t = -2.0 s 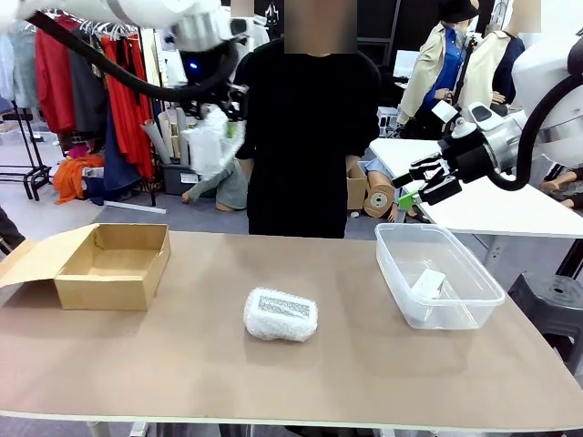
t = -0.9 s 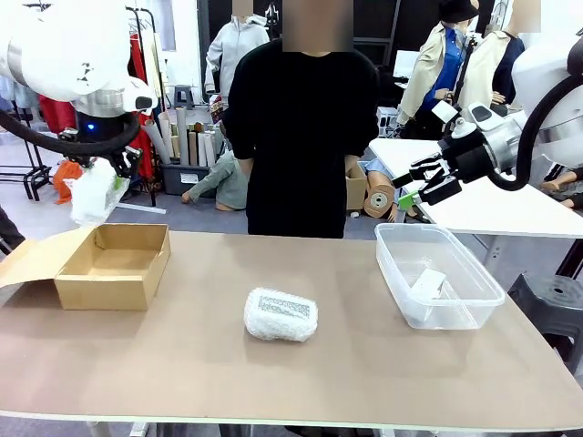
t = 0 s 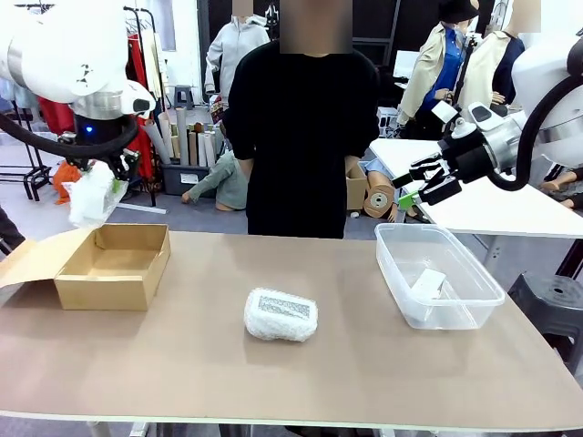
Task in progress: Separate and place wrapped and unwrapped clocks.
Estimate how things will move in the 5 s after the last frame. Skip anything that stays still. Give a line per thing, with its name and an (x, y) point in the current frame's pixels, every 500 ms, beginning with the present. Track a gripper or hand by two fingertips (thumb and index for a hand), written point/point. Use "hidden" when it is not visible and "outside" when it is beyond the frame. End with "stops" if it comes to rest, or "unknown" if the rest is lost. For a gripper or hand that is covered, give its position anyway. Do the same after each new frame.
slim bubble-wrapped white clock: (95, 195) (88, 221) (104, 233) (104, 241) (98, 250) (95, 255) stops
robot's left gripper: (113, 192)/(89, 185) (106, 214)/(83, 213) (119, 224)/(98, 222) (118, 233)/(98, 232) (111, 244)/(91, 242) (109, 251)/(89, 249) (109, 251)/(87, 249) (116, 241)/(81, 238) (120, 230)/(83, 226) (118, 221)/(81, 217) (119, 222)/(82, 218)

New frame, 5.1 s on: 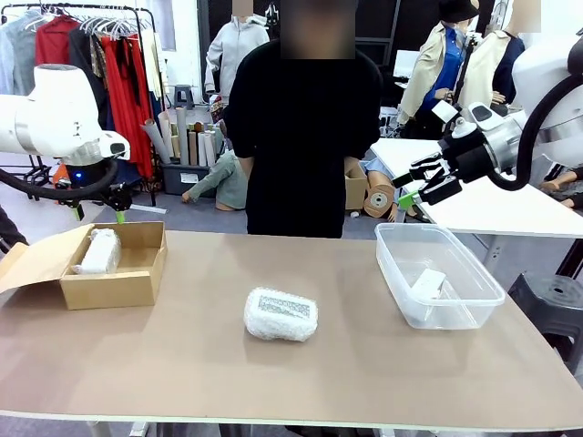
hand on the left: outside outside outside outside outside (245, 227)/(243, 232) (247, 229)/(243, 234) (249, 227)/(246, 232) (261, 209)/(258, 216) (280, 198)/(279, 213) (282, 233)/(281, 257)
robot's left gripper: (119, 222)/(82, 218) (119, 222)/(83, 218) (151, 208)/(123, 206) (175, 172)/(169, 167) (175, 180)/(188, 164) (177, 182)/(189, 166) (192, 178)/(198, 159) stops

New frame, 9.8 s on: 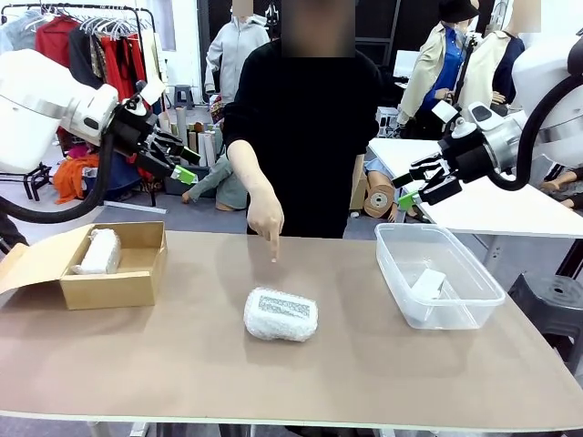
robot's left gripper: (193, 180)/(199, 161) (192, 190)/(201, 171) (204, 196)/(212, 174) (226, 211)/(235, 185) (227, 212)/(237, 186) (235, 245)/(249, 217) (267, 291)/(279, 259) (278, 320)/(288, 287) (275, 315)/(285, 282) (273, 318)/(281, 286) (275, 324)/(281, 293)

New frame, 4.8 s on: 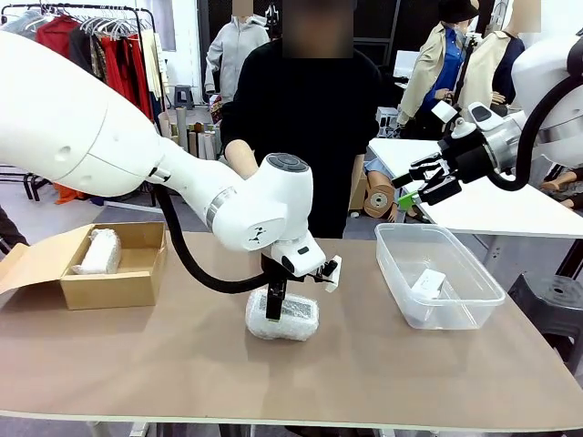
rounded bubble-wrapped digital clock: (282, 315) (282, 316) (281, 312) (279, 302) (278, 293) (277, 285) (276, 280) (275, 277) (276, 276) (277, 270) (279, 246)
hand on the left: (275, 231)/(272, 256) (273, 231)/(271, 256) (272, 231)/(271, 256) outside outside outside outside outside outside (247, 218)/(244, 224) (244, 219)/(241, 227)
robot's left gripper: (275, 320)/(282, 289) (274, 329)/(280, 300) (274, 328)/(280, 301) (275, 329)/(281, 305) (275, 319)/(278, 295) (268, 291)/(273, 266) (267, 291)/(272, 266) (268, 290)/(273, 265) (268, 290)/(273, 265) (270, 284)/(276, 259) (271, 257)/(277, 232)

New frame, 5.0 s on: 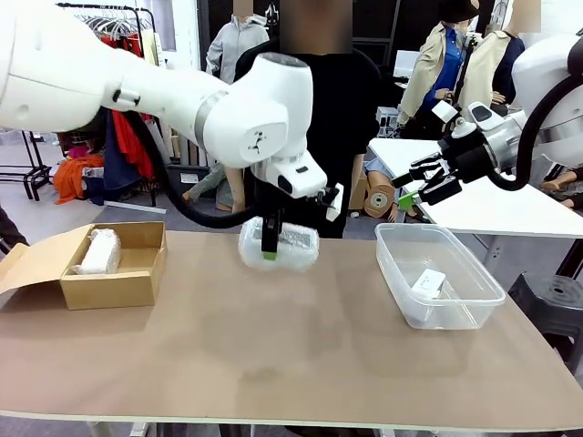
rounded bubble-wrapped digital clock: (279, 246) (282, 202) (284, 168) (283, 170) (283, 169) (227, 164) (171, 159) (141, 162) (132, 172) (129, 181) (129, 203)
robot's left gripper: (271, 257)/(277, 232) (269, 195)/(276, 172) (275, 179)/(282, 156) (274, 181)/(282, 158) (274, 181)/(282, 158) (248, 181)/(244, 159) (187, 163)/(160, 146) (152, 174)/(115, 164) (151, 176)/(113, 168) (149, 180)/(111, 172) (145, 205)/(109, 200)

